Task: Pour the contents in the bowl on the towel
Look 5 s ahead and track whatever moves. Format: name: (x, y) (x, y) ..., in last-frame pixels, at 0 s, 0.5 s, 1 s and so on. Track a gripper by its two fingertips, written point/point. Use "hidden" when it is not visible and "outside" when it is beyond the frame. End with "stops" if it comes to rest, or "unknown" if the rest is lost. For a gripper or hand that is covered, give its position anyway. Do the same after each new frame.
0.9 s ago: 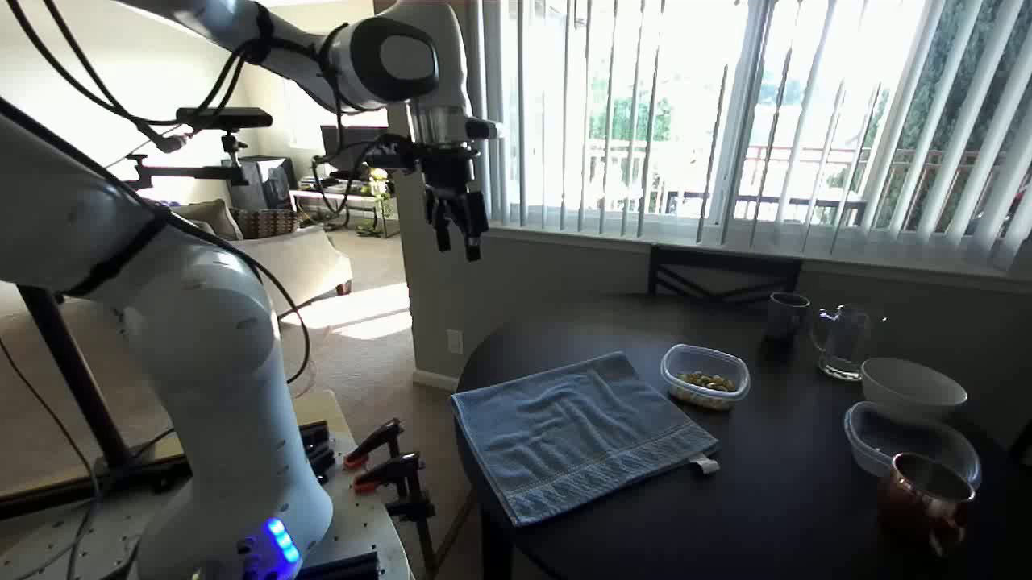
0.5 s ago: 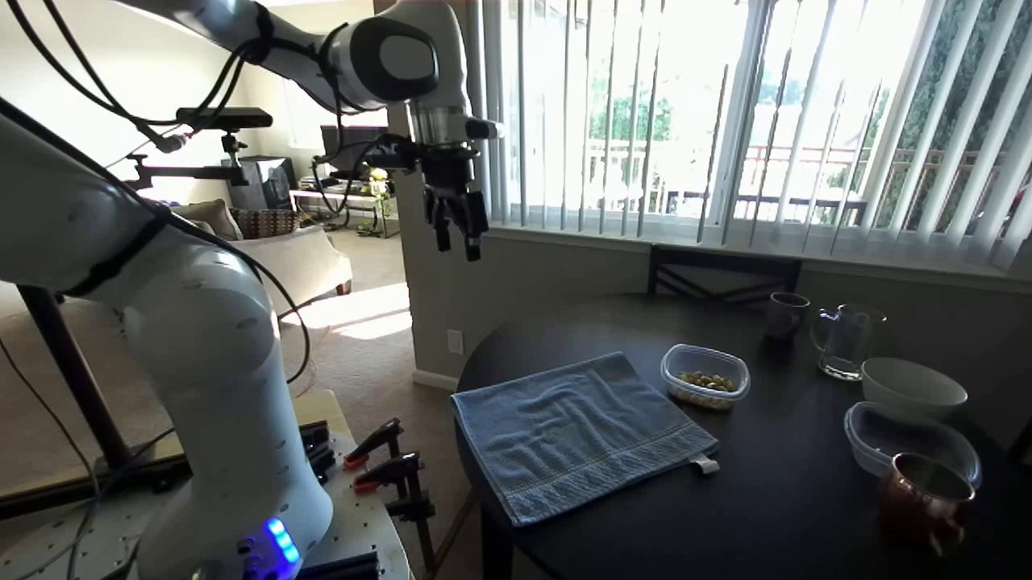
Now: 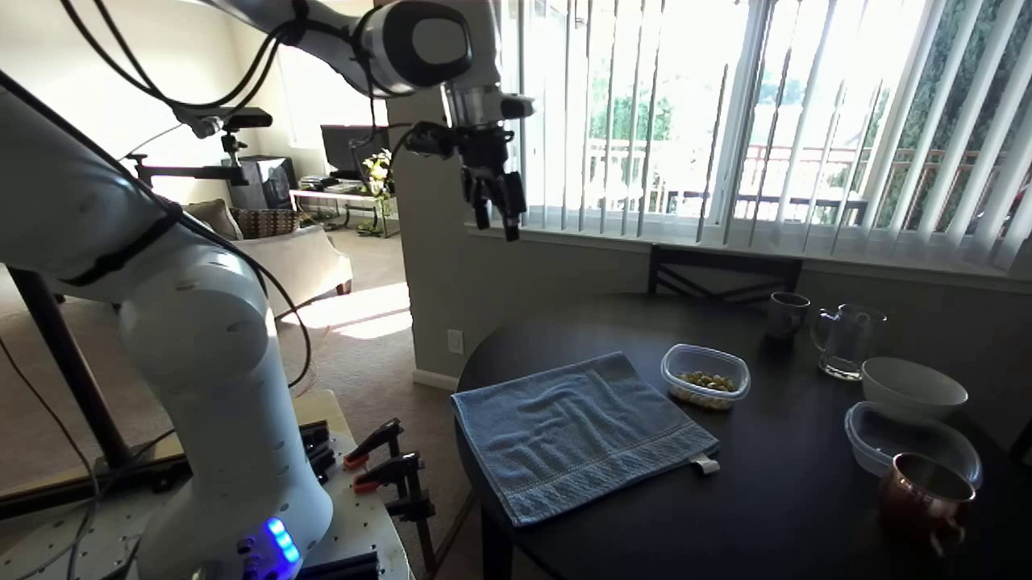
gripper: (508, 242)/(482, 233) (584, 268)/(568, 244) (627, 338)/(624, 308) (630, 341)/(626, 312) (630, 341)/(626, 312) (629, 347)/(635, 321) (653, 377)/(670, 356) (665, 377)/(684, 358) (671, 387)/(689, 370) (679, 397)/(697, 382) (683, 405)/(693, 396)

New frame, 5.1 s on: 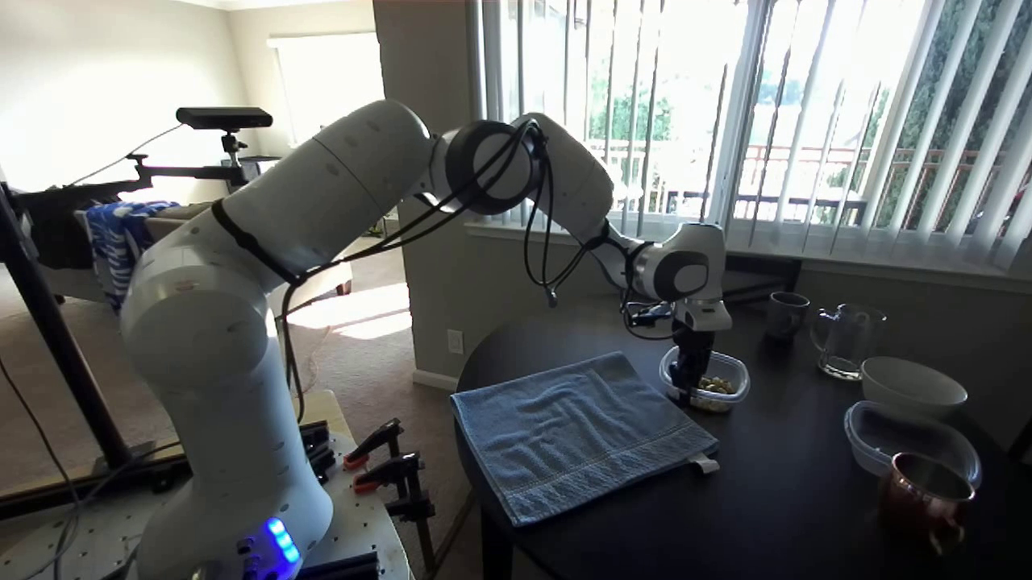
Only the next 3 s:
clear plastic bowl: (705, 379) (710, 377) (700, 369) (660, 361) (608, 374) (576, 349) (564, 317)
small yellowish food pieces: (706, 388) (708, 390) (698, 380) (656, 380) (601, 398) (570, 404) (563, 409)
gripper: (685, 404)/(692, 398) (694, 391)/(695, 389) (685, 370)/(686, 370) (647, 347)/(648, 348) (595, 365)/(596, 366) (567, 315)/(568, 318) (572, 258)/(572, 262)

